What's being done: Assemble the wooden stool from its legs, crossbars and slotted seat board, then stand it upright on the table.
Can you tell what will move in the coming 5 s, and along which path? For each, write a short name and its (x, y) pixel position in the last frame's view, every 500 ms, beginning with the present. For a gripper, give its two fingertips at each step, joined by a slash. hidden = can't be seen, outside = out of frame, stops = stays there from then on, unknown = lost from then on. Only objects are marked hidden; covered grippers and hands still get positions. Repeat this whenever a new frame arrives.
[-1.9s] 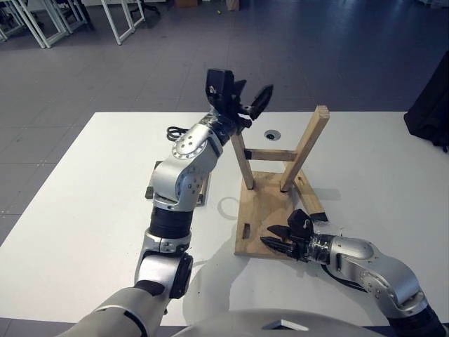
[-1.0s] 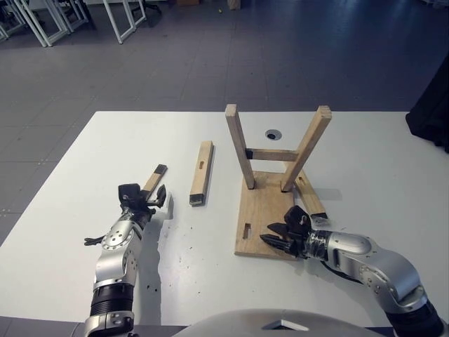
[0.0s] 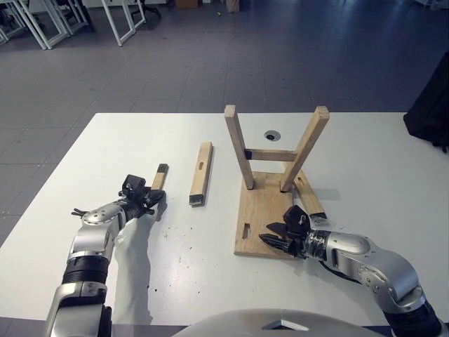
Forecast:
short wooden crossbar with black ends: (158, 182) (172, 166) (203, 128) (220, 129) (228, 132) (237, 135) (238, 135) (304, 143) (317, 161) (310, 160) (312, 164)
left gripper: (149, 187)/(165, 192) (162, 176)/(176, 178) (191, 145)/(208, 149) (206, 144)/(222, 150) (214, 145)/(230, 152) (224, 146)/(239, 154) (224, 147)/(240, 154) (206, 168)/(233, 177) (198, 175)/(225, 184) stops
right gripper: (259, 236)/(266, 225) (254, 208)/(263, 199) (242, 123)/(255, 118) (235, 102)/(248, 99) (231, 101)/(244, 98) (227, 95)/(240, 92) (232, 93)/(245, 90) (310, 105)/(320, 101) (318, 136)/(328, 132) (311, 139)/(320, 133) (311, 141)/(321, 137)

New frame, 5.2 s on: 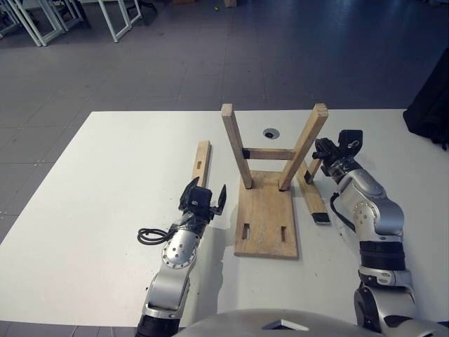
short wooden crossbar with black ends: (315, 165) (315, 166) (327, 165) (335, 165) (331, 166) (331, 166) (331, 166) (331, 166) (378, 21) (252, 27) (235, 40)
slotted wooden leg: (310, 190) (310, 190) (318, 190) (326, 190) (326, 190) (326, 190) (326, 190) (325, 191) (367, 66) (233, 89) (206, 104)
left gripper: (199, 176)/(225, 184) (199, 177)/(225, 184) (199, 177)/(225, 185) (199, 178)/(225, 185) (199, 178)/(225, 185) (199, 179)/(225, 186) (198, 181)/(224, 188) (197, 183)/(223, 189) (211, 150)/(237, 161) (225, 115)/(244, 115) (226, 120)/(243, 120)
right gripper: (315, 141)/(325, 138) (314, 143)/(323, 141) (323, 155)/(335, 154) (333, 147)/(349, 146) (339, 106)/(354, 105) (336, 116)/(352, 114) (324, 175)/(346, 172) (315, 209)/(336, 205) (364, 89)/(393, 88) (269, 122)/(291, 112) (252, 142)/(272, 130)

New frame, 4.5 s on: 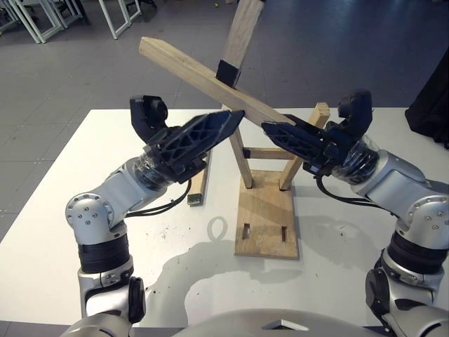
wooden seat board with two joined legs: (271, 191) (271, 191) (271, 191) (271, 191) (271, 191) (270, 190) (262, 190) (252, 171) (259, 175) (263, 177) (263, 177)
short wooden crossbar with black ends: (243, 28) (234, 41) (226, 54) (237, 107) (253, 171) (263, 218) (259, 217) (267, 188) (268, 196) (268, 200) (268, 200)
slotted wooden leg: (223, 91) (205, 105) (187, 119) (193, 150) (204, 187) (212, 213) (213, 208) (228, 189) (227, 190) stops
left gripper: (226, 112)/(245, 112) (226, 121)/(243, 121) (226, 129)/(241, 130) (232, 157)/(242, 164) (240, 189)/(244, 205) (243, 212)/(243, 233) (239, 210)/(240, 230) (243, 189)/(249, 207) (246, 188)/(248, 211) (223, 192)/(222, 227) (176, 161)/(204, 161)
right gripper: (262, 125)/(283, 114) (252, 143)/(271, 131) (242, 162)/(259, 148) (252, 190)/(268, 173) (266, 220)/(281, 201) (277, 244)/(291, 223) (275, 245)/(288, 222) (272, 244)/(286, 221) (271, 244)/(285, 222) stops

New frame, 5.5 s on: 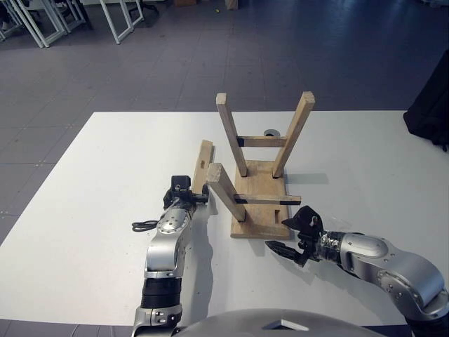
short wooden crossbar with black ends: (268, 200) (268, 200) (268, 200) (268, 200) (268, 200) (268, 200) (268, 200) (268, 200) (268, 200) (272, 200) (263, 190)
slotted wooden leg: (226, 192) (226, 192) (226, 192) (226, 192) (226, 192) (226, 192) (226, 192) (226, 192) (226, 192) (230, 192) (224, 180)
slotted wooden leg: (201, 172) (198, 173) (177, 126) (224, 67) (284, 62) (322, 76) (363, 86) (354, 149) (329, 192) (328, 193) (312, 185)
left gripper: (180, 184)/(206, 183) (185, 188)/(203, 187) (166, 159)/(181, 156) (191, 112)/(206, 117) (220, 112)/(234, 126) (211, 119)/(222, 134) (194, 114)/(201, 126) (189, 116)/(198, 128) (191, 120)/(203, 132) (193, 121)/(206, 133) (193, 122)/(208, 135)
right gripper: (265, 242)/(281, 222) (274, 232)/(292, 214) (286, 179)/(307, 166) (277, 103)/(282, 102) (271, 62)/(261, 71) (296, 66)/(290, 73) (333, 87)/(336, 86) (325, 160)/(328, 148) (303, 207)/(302, 188) (301, 208)/(301, 189) (288, 201)/(289, 183)

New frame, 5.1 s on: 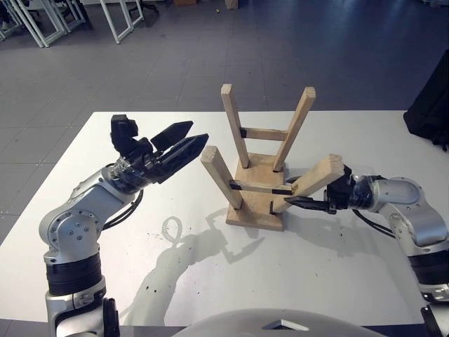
wooden seat board with two joined legs: (262, 169) (270, 159) (269, 158) (269, 159) (268, 160) (267, 159) (268, 157) (268, 152) (266, 147) (265, 143) (264, 144)
short wooden crossbar with black ends: (261, 187) (263, 171) (261, 171) (259, 172) (257, 172) (257, 170) (256, 168) (253, 163) (250, 157) (248, 152) (240, 147)
slotted wooden leg: (222, 177) (228, 156) (225, 155) (224, 156) (224, 155) (224, 153) (224, 151) (222, 146) (220, 140) (219, 135) (217, 130)
slotted wooden leg: (308, 183) (299, 173) (297, 173) (295, 175) (292, 175) (290, 173) (290, 172) (286, 167) (282, 160) (278, 155) (262, 153)
left gripper: (193, 122)/(208, 135) (208, 72)/(242, 98) (260, 133)/(290, 141) (261, 137)/(279, 157) (250, 108)/(269, 119) (195, 22)/(229, 21) (140, 75)/(168, 75) (72, 74)/(100, 73) (110, 97)/(137, 96) (140, 116)/(166, 115) (136, 114)/(161, 114)
right gripper: (284, 199)/(286, 181) (277, 187)/(285, 170) (275, 185)/(283, 169) (274, 187)/(281, 172) (271, 188)/(277, 173) (270, 186)/(276, 171) (270, 189)/(279, 174) (266, 174)/(280, 162) (253, 124)/(274, 116) (251, 97)/(277, 91) (276, 151)/(297, 134)

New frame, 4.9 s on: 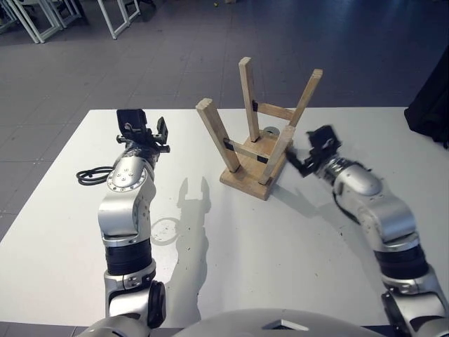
wooden seat board with two joined legs: (265, 143) (258, 147) (259, 155) (259, 163) (265, 189) (277, 210) (286, 222) (286, 221) (285, 220) (278, 201) (272, 190)
short wooden crossbar with black ends: (248, 152) (208, 131) (208, 138) (208, 146) (209, 170) (218, 187) (225, 196) (227, 194) (228, 192) (222, 177) hidden
slotted wooden leg: (219, 135) (209, 110) (209, 117) (210, 124) (214, 150) (223, 187) (230, 207) (231, 205) (230, 204) (227, 191) (224, 194)
slotted wooden leg: (278, 155) (196, 144) (196, 154) (196, 164) (195, 185) (210, 186) (220, 185) (222, 183) (223, 180) (219, 161) (215, 148)
left gripper: (137, 117)/(163, 117) (131, 102)/(154, 106) (159, 120)/(172, 127) (186, 137)/(190, 148) (203, 159)/(199, 173) (202, 128)/(199, 139) (178, 122)/(179, 128) (165, 178)/(170, 194) (212, 224)/(218, 257) (217, 212)/(222, 232) (210, 200)/(215, 214)
right gripper: (286, 150)/(308, 133) (236, 158)/(253, 135) (249, 164)/(259, 145) (262, 169)/(266, 155) (278, 187)/(278, 176) (284, 162)/(284, 163) (314, 144)/(315, 146) (345, 191)/(347, 172) (319, 261)/(321, 228) (305, 233)/(309, 214) (304, 217)/(310, 203)

